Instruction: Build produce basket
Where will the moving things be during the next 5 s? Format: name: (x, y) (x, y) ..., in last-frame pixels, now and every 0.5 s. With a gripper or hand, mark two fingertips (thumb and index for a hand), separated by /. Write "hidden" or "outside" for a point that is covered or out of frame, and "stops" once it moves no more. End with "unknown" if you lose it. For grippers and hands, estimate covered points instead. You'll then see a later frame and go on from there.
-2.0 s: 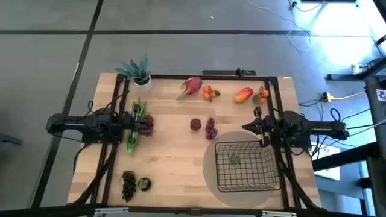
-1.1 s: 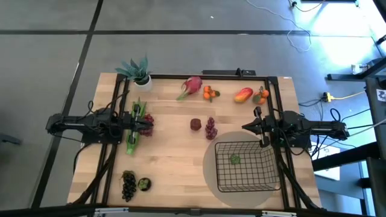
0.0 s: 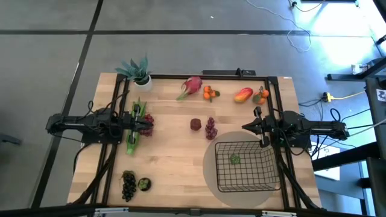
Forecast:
robot's left gripper: (153, 125)/(153, 125) (153, 123)/(153, 123) (149, 111)/(149, 111) (152, 113)/(152, 113) (154, 118)/(154, 118) (154, 117)/(155, 118) (157, 101)/(159, 104) (173, 99)/(175, 103) (180, 99)/(181, 102) stops
robot's right gripper: (242, 127)/(242, 127) (243, 127)/(243, 127) (243, 126)/(243, 126) (247, 117)/(247, 117) (240, 115)/(240, 115) stops

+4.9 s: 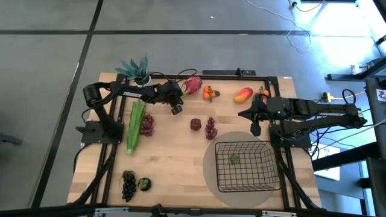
pink dragon fruit: (191, 87) (191, 88) (190, 89) (193, 89) (199, 90) (206, 111) (213, 134) (224, 141) (229, 152) stops
robot's left gripper: (179, 98)/(180, 101) (179, 99)/(180, 102) (182, 102)/(182, 102) (186, 101)/(186, 101) (193, 93)/(193, 93) (204, 106)/(204, 106) (213, 130)/(213, 130) (227, 144)/(227, 144) (232, 157)/(232, 157) (233, 158)/(233, 158) (228, 155)/(228, 155)
robot's right gripper: (238, 114)/(238, 114) (239, 113)/(239, 113) (239, 113)/(239, 113) (238, 113)/(238, 113) (237, 114)/(237, 114) (240, 111)/(240, 111) (243, 121)/(243, 121) (254, 138)/(254, 138) stops

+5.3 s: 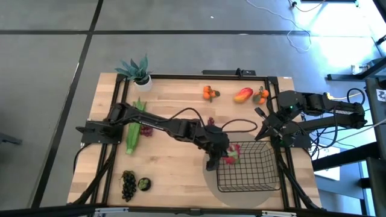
robot's left gripper: (229, 156)/(229, 156) (230, 162)/(230, 162) (232, 160)/(232, 160) (233, 157)/(233, 157) (230, 158)/(230, 158) (229, 159)/(229, 159) (226, 157)/(226, 157) (226, 151)/(226, 152) (227, 145)/(227, 148) (225, 138)/(225, 141) (214, 127)/(215, 130)

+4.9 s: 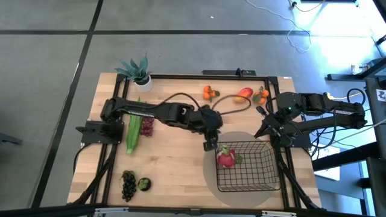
robot's left gripper: (220, 128)/(220, 132) (190, 123)/(192, 126) (170, 127)/(173, 129) (163, 147)/(166, 149) (144, 176)/(147, 178) (142, 182)/(145, 183) (143, 184)/(146, 185) (142, 183)/(144, 184) (142, 182)/(145, 184) (143, 183)/(143, 183) (153, 177)/(153, 177)
robot's right gripper: (255, 137)/(255, 137) (250, 134)/(250, 134) (247, 131)/(247, 131) (245, 132)/(245, 132) (241, 145)/(241, 145) (242, 153)/(242, 153) stops

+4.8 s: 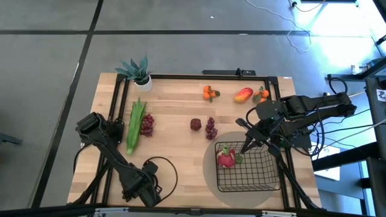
robot's left gripper: (146, 181)/(146, 181) (167, 166)/(167, 166) (167, 159)/(167, 159) (159, 172)/(159, 172) (161, 172)/(161, 172) (163, 172)/(163, 172) (163, 173)/(163, 173) (159, 170)/(170, 173) (160, 173)/(173, 172) (160, 173)/(173, 170) (161, 170)/(173, 167)
robot's right gripper: (242, 153)/(242, 153) (248, 147)/(248, 147) (247, 147)/(247, 147) (235, 145)/(235, 145) (240, 157)/(240, 157) stops

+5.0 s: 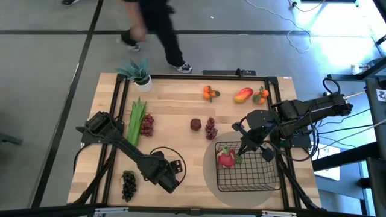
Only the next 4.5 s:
dark mangosteen with green cap: hidden hidden hidden hidden hidden hidden hidden (204, 157) (217, 155) (228, 166)
human hand: (145, 38)/(141, 41) (258, 22)/(254, 27) (280, 48)/(274, 49) (376, 62)/(370, 64) outside outside outside outside outside outside
robot's left gripper: (161, 170)/(173, 167) (161, 169)/(173, 168) (161, 171)/(173, 169) (162, 171)/(172, 169) (163, 169)/(172, 171) (170, 168)/(178, 174) (187, 159)/(193, 167) (200, 150)/(204, 160) (218, 146)/(221, 157) (233, 158)/(234, 169)
robot's right gripper: (239, 156)/(239, 156) (239, 156)/(239, 156) (239, 156)/(239, 156) (239, 156)/(239, 156) (239, 156)/(239, 156) (239, 156)/(239, 156) (239, 155)/(239, 155) (249, 140)/(249, 140) (253, 135)/(253, 135) (256, 132)/(256, 132)

